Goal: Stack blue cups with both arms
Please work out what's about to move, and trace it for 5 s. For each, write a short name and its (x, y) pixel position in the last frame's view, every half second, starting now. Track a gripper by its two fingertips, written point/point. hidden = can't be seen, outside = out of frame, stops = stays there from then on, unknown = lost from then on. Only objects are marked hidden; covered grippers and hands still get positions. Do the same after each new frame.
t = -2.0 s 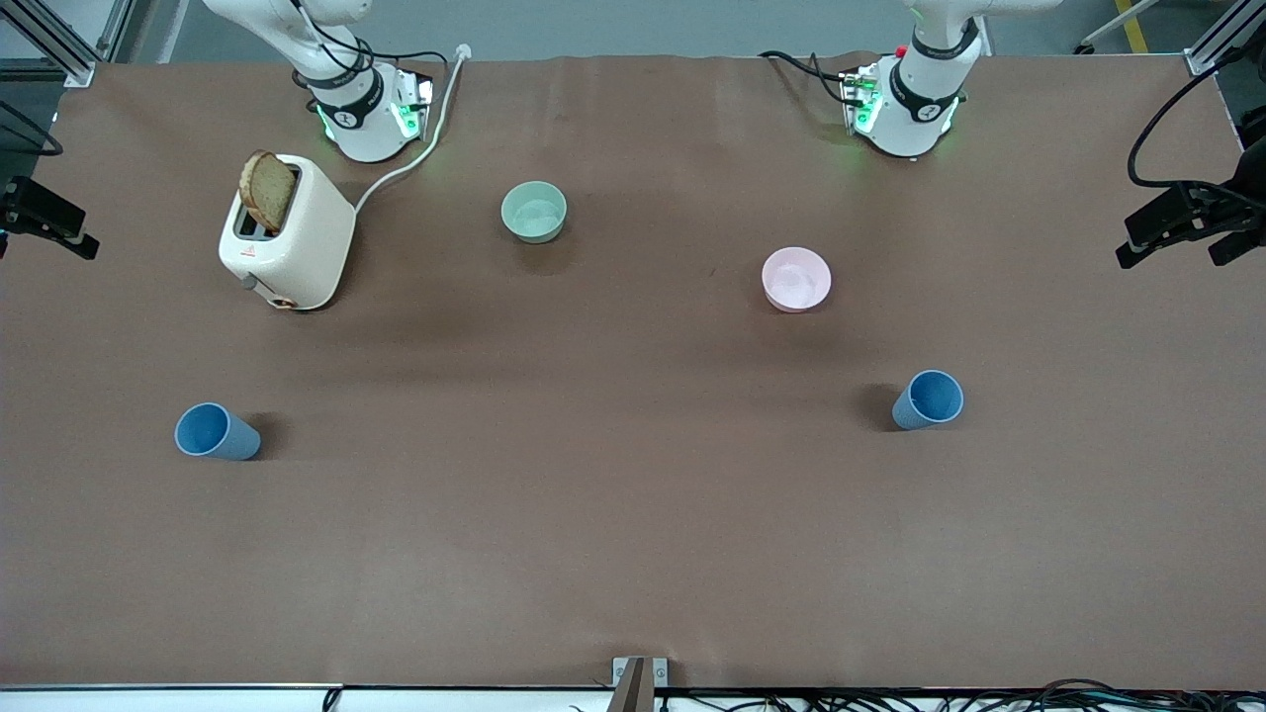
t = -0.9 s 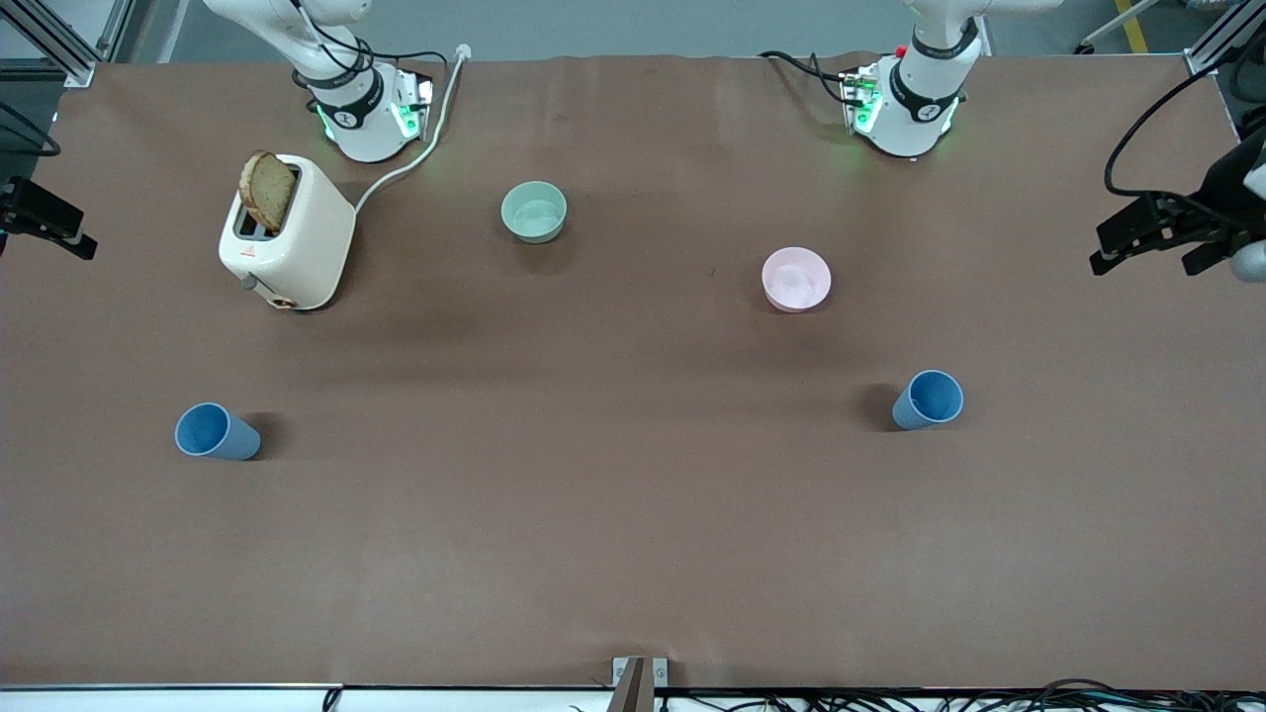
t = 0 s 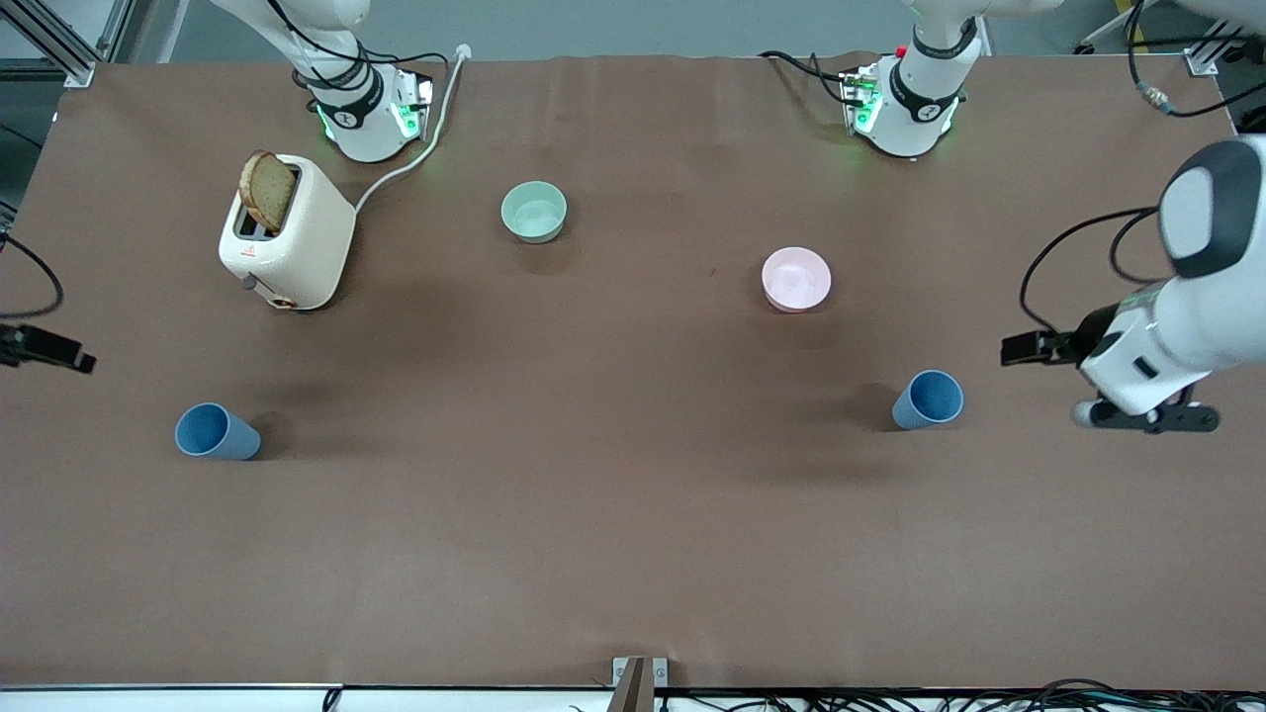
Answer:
blue cup: (216, 431) (216, 431) (216, 435) (217, 438) (213, 441) (171, 429) (145, 328) (141, 272) (148, 270) (157, 269) (167, 272)
blue cup: (928, 400) (928, 400) (927, 400) (926, 400) (925, 400) (900, 405) (783, 380) hidden hidden (625, 351) (625, 352)
robot's left gripper: (1008, 358)/(1077, 360) (948, 390)/(1008, 392) (933, 399)/(989, 400) (930, 398)/(975, 400) (948, 400)/(954, 400) (938, 411)/(941, 412) (773, 380)/(776, 381) (678, 359)/(680, 361) (641, 356)/(643, 358) (644, 358)/(651, 363) (625, 350)/(654, 374)
robot's right gripper: (20, 358)/(88, 365) (99, 420)/(150, 425) (147, 431)/(189, 434) (164, 438)/(198, 438) (187, 440)/(189, 440) (128, 439)/(130, 439) (100, 316)/(104, 316) (104, 272)/(108, 272) (108, 266)/(111, 266) (117, 268)/(121, 268) (118, 268)/(121, 268)

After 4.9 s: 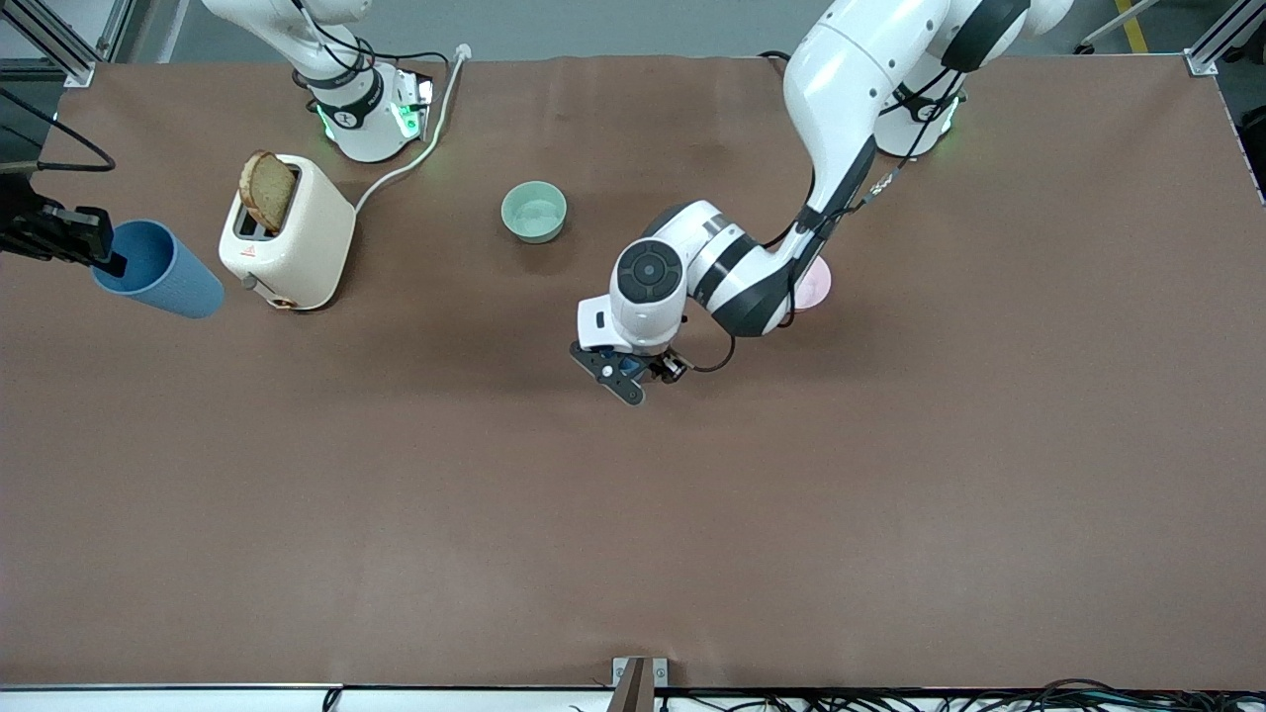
blue cup: (158, 269) (213, 289) (392, 314) (540, 313) (607, 312) (623, 321) (625, 333) (625, 348) stops
robot's left gripper: (630, 353)/(654, 372) (665, 345)/(719, 378) (891, 439)/(961, 452) (1026, 428)/(1105, 430) (1131, 382)/(1216, 374) (1152, 327)/(1239, 318) (1125, 327)/(1208, 321) (1119, 322)/(1200, 314) (1111, 313)/(1190, 307) stops
robot's right gripper: (117, 268)/(121, 268) (170, 285)/(174, 285) (360, 309)/(363, 310) (515, 309)/(518, 309) (586, 309)/(589, 309) (598, 320)/(601, 320) (597, 329)/(600, 329) (577, 332)/(611, 333) (388, 344)/(452, 348) (163, 334)/(229, 347) (52, 256)/(127, 264)

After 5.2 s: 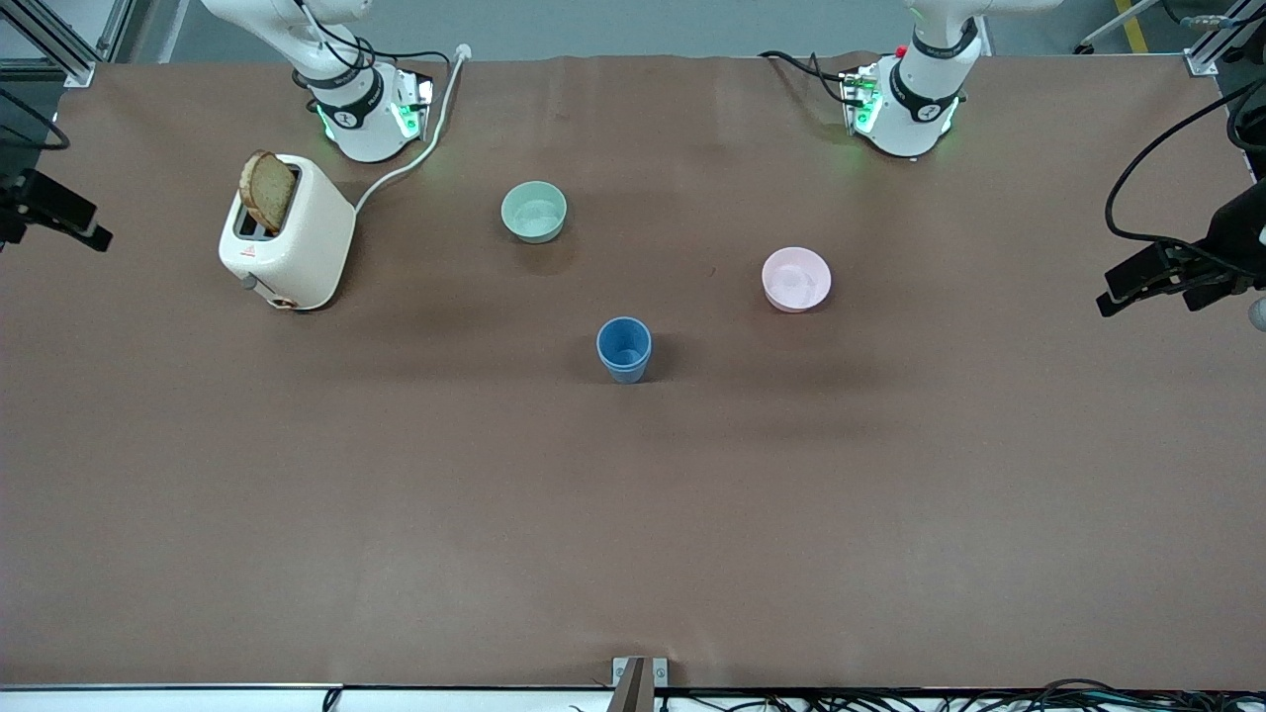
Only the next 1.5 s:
robot's left gripper: (1104, 309)/(1185, 303) (1104, 298)/(1187, 293) (1107, 283)/(1194, 279) (1109, 283)/(1196, 279)

